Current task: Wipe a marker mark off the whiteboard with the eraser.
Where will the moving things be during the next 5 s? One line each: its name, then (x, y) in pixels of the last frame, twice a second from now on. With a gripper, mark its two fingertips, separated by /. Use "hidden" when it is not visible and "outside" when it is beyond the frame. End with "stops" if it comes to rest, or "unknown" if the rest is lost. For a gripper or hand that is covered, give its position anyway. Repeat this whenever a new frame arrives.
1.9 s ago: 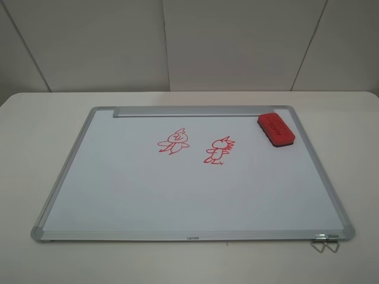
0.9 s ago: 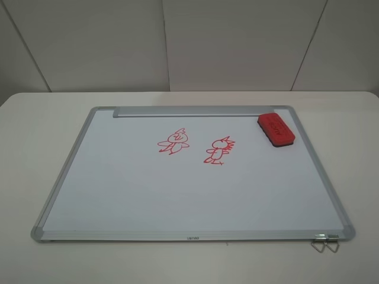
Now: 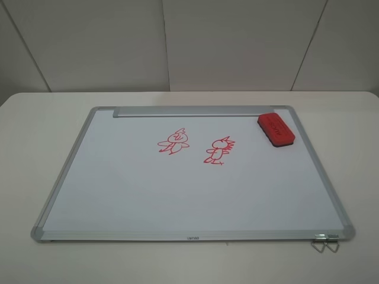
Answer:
red whiteboard eraser: (276, 130) (276, 130) (276, 130) (276, 130) (276, 130) (276, 130) (275, 131) (255, 133) (226, 138) (185, 166) (172, 173)
black robot gripper: outside outside outside (330, 127)/(363, 126) (275, 129)/(311, 123) (271, 132)/(301, 125) (268, 134)/(291, 128) (246, 139)/(268, 129) (218, 146)/(240, 133) (177, 178)/(198, 158) (165, 186)/(186, 165)

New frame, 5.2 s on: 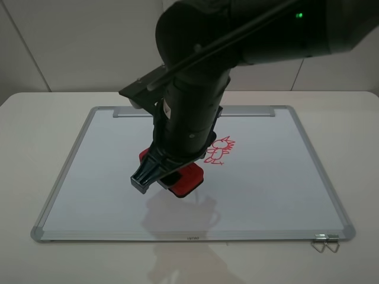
red whiteboard eraser: (171, 172) (154, 173) (147, 171) (158, 154) (181, 132) (184, 132) (157, 156) (214, 158) (290, 161) (304, 188) (302, 191)
black robot gripper: (164, 185)/(185, 164) (147, 187)/(167, 165) (139, 182)/(158, 164) (151, 164)/(169, 148) (174, 141)/(191, 127) (178, 141)/(194, 127) (151, 168)/(169, 150) (205, 170)/(228, 153) (278, 171)/(306, 159) (293, 196)/(322, 185) (301, 169)/(349, 161)

